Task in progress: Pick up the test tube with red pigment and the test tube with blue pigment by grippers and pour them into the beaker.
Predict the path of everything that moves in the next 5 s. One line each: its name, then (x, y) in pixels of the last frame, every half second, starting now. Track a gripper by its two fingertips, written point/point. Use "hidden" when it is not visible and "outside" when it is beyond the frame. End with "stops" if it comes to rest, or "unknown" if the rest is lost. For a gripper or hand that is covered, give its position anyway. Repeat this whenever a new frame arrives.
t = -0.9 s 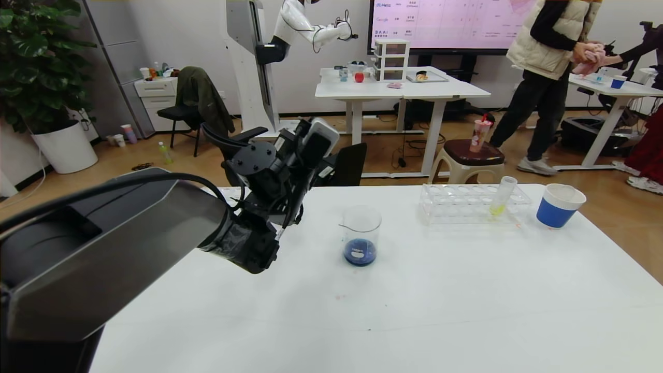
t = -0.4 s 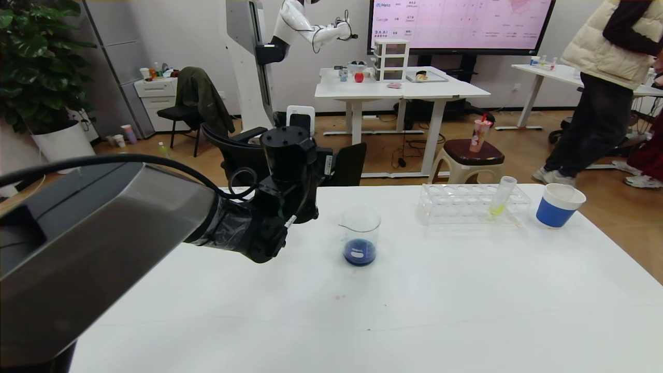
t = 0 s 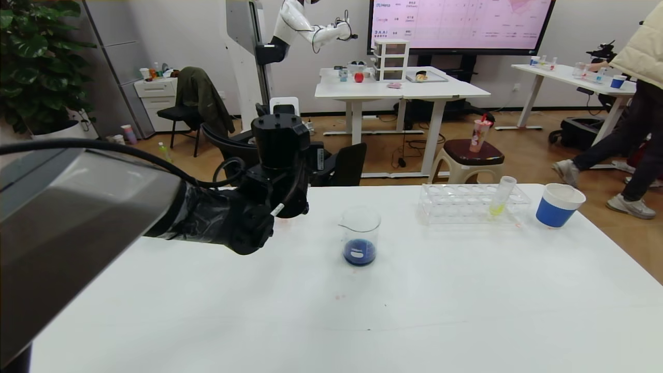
clear test tube: hidden (230, 152) (154, 160) (133, 171) (149, 189) (157, 198) stops
robot's left gripper: (291, 141)/(304, 141) (223, 129)/(237, 128) (130, 139)/(144, 137) (120, 150)/(133, 148) (134, 169)/(147, 166) (135, 182)/(160, 176) (132, 165)/(177, 156) (174, 125)/(223, 122) (88, 86)/(162, 90) outside/(5, 98) outside

